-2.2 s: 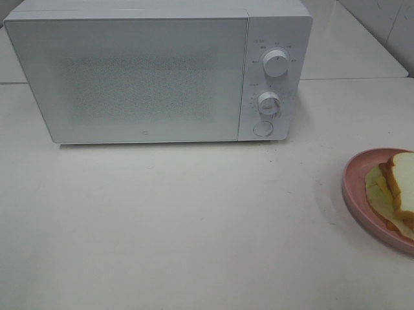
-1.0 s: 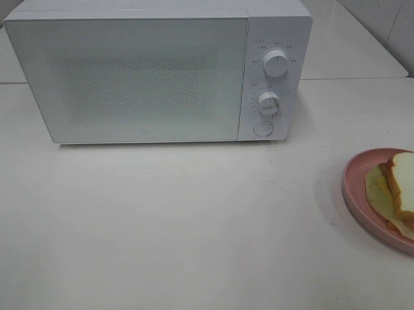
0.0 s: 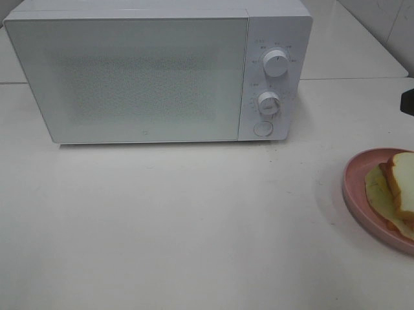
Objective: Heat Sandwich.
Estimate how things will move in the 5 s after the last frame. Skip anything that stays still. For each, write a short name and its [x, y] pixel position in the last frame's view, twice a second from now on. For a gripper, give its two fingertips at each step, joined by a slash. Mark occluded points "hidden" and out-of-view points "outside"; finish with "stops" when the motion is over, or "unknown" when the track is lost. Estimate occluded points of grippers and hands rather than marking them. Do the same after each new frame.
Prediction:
black robot gripper: [401, 107]/[402, 97] [360, 91]/[361, 83] [315, 107]/[318, 101] [269, 130]/[274, 127] [268, 131]/[273, 129] [267, 132]/[271, 131] [273, 131]/[276, 133] [279, 130]/[281, 134] [281, 130]/[282, 135] [289, 130]/[289, 135] [274, 130]/[275, 135]

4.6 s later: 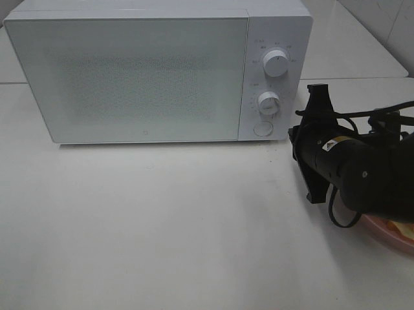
white microwave door: [136, 80] [136, 80] [136, 80] [136, 80] [136, 82] [118, 108] [92, 134] [78, 143] stops
black robot gripper: [290, 130]/[291, 135] [270, 130]/[271, 135] [263, 128]/[263, 132] [262, 127]/[262, 131] [260, 127]/[261, 131] [259, 127]/[260, 130] [259, 127]/[260, 130] [260, 126]/[261, 130] [266, 127]/[267, 131] [272, 144]/[274, 147] [277, 180]/[280, 183]

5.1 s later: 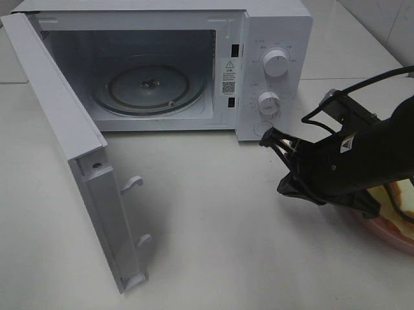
black robot gripper: [278, 188]/[281, 191] [307, 220]/[329, 219] [341, 218]/[373, 214] [334, 196]/[366, 194] [365, 181]/[398, 173] [348, 201]/[408, 190] [334, 214]/[390, 201] [330, 222]/[381, 208] [346, 222]/[368, 212] [356, 222]/[367, 213] [370, 225]/[379, 216]

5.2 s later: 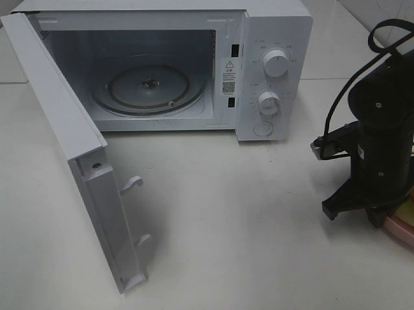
pink plate with sandwich: [413, 195] [413, 189] [413, 183] [413, 180] hidden [405, 192] [384, 192] [362, 189] [330, 180] [290, 174] [266, 173]
black robot gripper: [378, 227]/[386, 218] [388, 223]/[395, 214] [394, 225]/[400, 216] [400, 231]/[406, 221] [403, 248]/[409, 234] [398, 247]/[404, 225] [392, 229]/[397, 203] [385, 213]/[390, 184] [358, 184]/[361, 158] [318, 172]/[316, 150] [296, 168]/[294, 147]

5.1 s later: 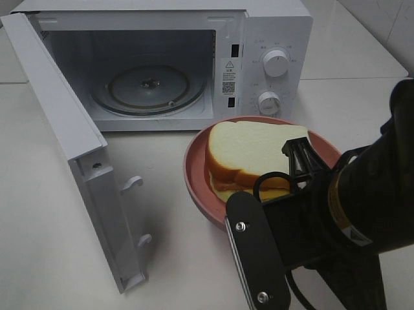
pink plate with sandwich: [263, 173] [249, 165] [251, 152] [250, 147] [230, 142] [198, 131] [175, 121] [154, 112] [147, 100] [140, 88] [150, 79]
black robot gripper: [293, 168]/[291, 147] [278, 159]/[275, 138] [280, 143]/[280, 122] [282, 137]/[282, 117] [262, 133]/[262, 112] [226, 120]/[224, 99] [198, 109]/[195, 89] [171, 98]/[166, 78] [162, 88]/[157, 69] [154, 79]/[150, 61] [161, 75]/[158, 58]

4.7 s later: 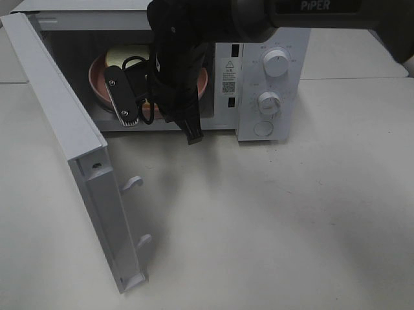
pink plate with sandwich: [148, 81] [151, 78] [155, 75] [157, 77] [156, 82] stops
black robot gripper: [159, 75]/[156, 58] [162, 75]/[159, 58] [167, 75]/[164, 58] [169, 86]/[168, 60] [169, 105]/[169, 64] [168, 115]/[169, 65] [172, 127]/[177, 57] [187, 141]/[195, 58] [206, 156]/[220, 62] [231, 169]/[262, 68] [265, 186]/[301, 81]

